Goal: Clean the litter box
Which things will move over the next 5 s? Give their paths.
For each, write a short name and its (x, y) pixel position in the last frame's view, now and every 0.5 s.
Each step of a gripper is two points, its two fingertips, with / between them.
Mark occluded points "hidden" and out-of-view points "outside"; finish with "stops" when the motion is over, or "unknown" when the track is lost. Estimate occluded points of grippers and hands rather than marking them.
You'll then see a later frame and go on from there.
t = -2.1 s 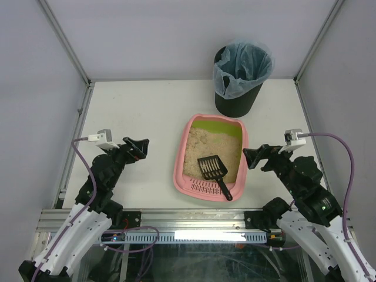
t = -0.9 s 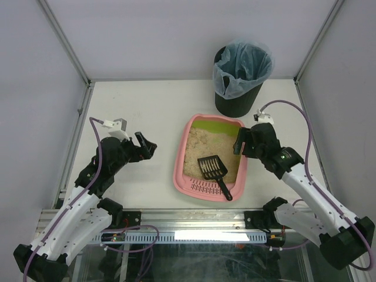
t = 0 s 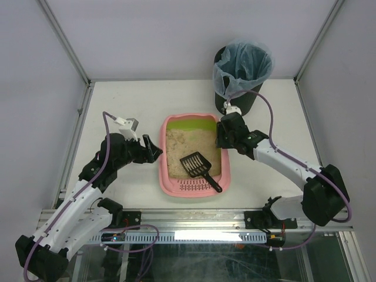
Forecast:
black slotted scoop: (200, 169) (199, 168) (199, 168) (198, 168) (199, 166) (202, 160) (203, 156) (204, 153) stops
robot's left gripper: (148, 149)/(162, 150) (148, 149)/(163, 150) (147, 148)/(162, 149) (148, 147)/(163, 149) (151, 140)/(164, 144) (171, 129)/(180, 140) (192, 145)/(198, 159) (194, 148)/(200, 161) (197, 154)/(199, 159) (200, 154)/(200, 156) (199, 157)/(200, 159)
robot's right gripper: (216, 141)/(223, 141) (214, 139)/(225, 135) (207, 172)/(215, 167) (205, 176)/(212, 173) (203, 174)/(206, 173) (208, 165)/(211, 164) (206, 164)/(209, 163) (204, 161)/(207, 160) (203, 159)/(206, 157) (204, 154)/(213, 151) (218, 143)/(232, 142)

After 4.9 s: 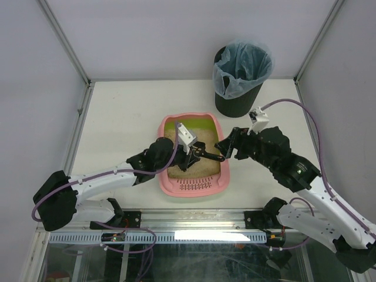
black slotted scoop: (201, 152) (203, 147) (205, 143) (205, 143) (204, 140) (202, 137) (199, 135) (195, 136) (186, 139) (193, 145) (201, 147)
beige litter clump: hidden hidden hidden hidden hidden hidden hidden hidden (178, 136) (186, 142) (195, 142)
robot's left gripper: (199, 156)/(200, 157) (206, 153)/(208, 154) (209, 150)/(211, 151) (210, 150)/(212, 150) (186, 143)/(200, 146) (143, 150)/(160, 145) (155, 151)/(168, 149) (161, 151)/(169, 151) (161, 151)/(169, 151) (161, 150)/(170, 150) (159, 144)/(175, 144)
robot's right gripper: (217, 144)/(230, 142) (218, 139)/(230, 144) (218, 140)/(223, 143) (218, 139)/(219, 139) (223, 139)/(224, 140) (213, 131)/(215, 131) (202, 125)/(204, 125) (197, 127)/(199, 127) (189, 130)/(190, 130) (201, 137)/(202, 137) (214, 139)/(215, 140)

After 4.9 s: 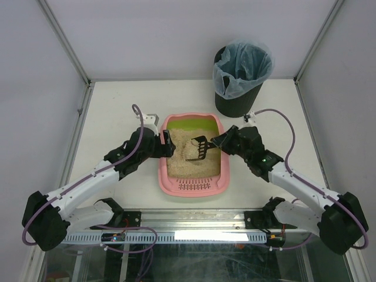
black slotted scoop: (200, 147) (206, 145) (207, 144) (204, 142) (206, 140) (206, 141) (206, 143) (207, 141) (215, 110) (243, 71) (255, 63)
beige litter clump: (194, 143) (201, 139) (199, 139) (196, 138) (198, 136) (197, 138) (197, 143) (197, 141) (203, 110) (232, 68) (244, 62)
robot's left gripper: (159, 146)/(174, 146) (156, 134)/(175, 136) (152, 129)/(167, 129) (151, 129)/(168, 131) (154, 131)/(169, 134) (158, 134)/(173, 137) (160, 133)/(174, 137) (157, 134)/(171, 138) stops
robot's right gripper: (212, 139)/(213, 140) (222, 139)/(223, 140) (225, 138)/(225, 139) (222, 137)/(222, 138) (221, 135)/(222, 136) (227, 132)/(228, 133) (225, 136)/(226, 137) (223, 135)/(223, 135) (231, 107)/(231, 108) (263, 69)/(263, 71) (271, 59)/(272, 60)

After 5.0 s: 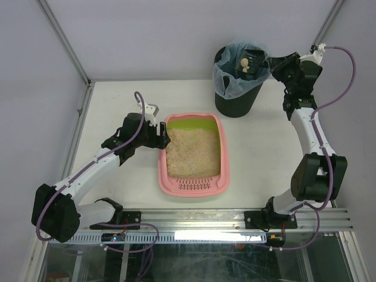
black slotted scoop: (256, 63) (253, 48) (256, 40) (240, 55) (217, 100) (208, 137) (208, 148) (204, 155) (195, 157) (189, 157) (194, 152)
robot's left gripper: (155, 136)/(169, 139) (155, 136)/(169, 139) (155, 136)/(169, 139) (156, 136)/(169, 139) (157, 136)/(168, 138) (160, 137)/(168, 139) (162, 138)/(168, 140) stops
robot's right gripper: (270, 58)/(271, 59) (261, 43)/(263, 42) (256, 36)/(258, 35) (255, 41)/(257, 41) (213, 98)/(215, 98) (209, 129)/(211, 128) (207, 137)/(209, 137) (205, 143)/(207, 143) (201, 148)/(202, 149) (195, 147)/(196, 148) (208, 143)/(209, 144)

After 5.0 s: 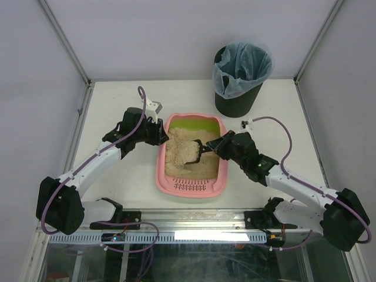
black slotted scoop: (194, 152) (206, 140) (206, 134) (205, 133) (203, 131) (203, 129) (204, 128) (205, 127) (206, 128) (204, 134) (200, 138)
robot's right gripper: (208, 143)/(209, 143) (223, 135)/(223, 136) (222, 128)/(223, 129) (221, 127)/(222, 128) (222, 124)/(222, 125) (221, 123)/(222, 124) (222, 122)/(222, 123) (223, 121)/(223, 122) (223, 121)/(223, 122) (218, 127)/(219, 127) (206, 130)/(207, 130)

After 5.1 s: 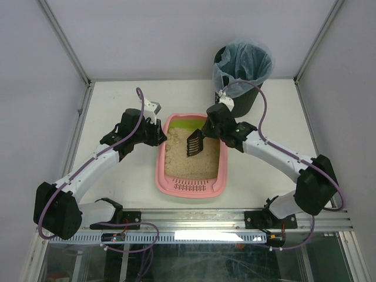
black slotted scoop: (199, 139) (189, 140) (190, 145) (194, 148) (194, 146) (195, 143) (204, 142) (209, 138) (211, 138) stops
beige litter clump: hidden hidden (184, 142) (189, 145) (189, 142) (190, 139) (198, 138) (200, 132) (202, 132) (205, 135) (204, 137)
robot's left gripper: (164, 137)/(167, 138) (165, 137)/(167, 138) (166, 137)/(168, 137) (169, 137)/(171, 137) (169, 137)/(171, 138) (169, 137)/(171, 138) (168, 137)/(171, 139) (153, 131)/(170, 136) (146, 124)/(165, 127) (153, 113)/(172, 115) (159, 120)/(176, 125)
robot's right gripper: (204, 129)/(205, 129) (190, 129)/(191, 130) (199, 136)/(200, 137) (204, 139)/(205, 140) (202, 136)/(203, 137) (205, 131)/(206, 132) (220, 133)/(221, 134) (227, 130)/(227, 131) (229, 132)/(229, 133) (229, 134)/(229, 135) (226, 132)/(226, 133)

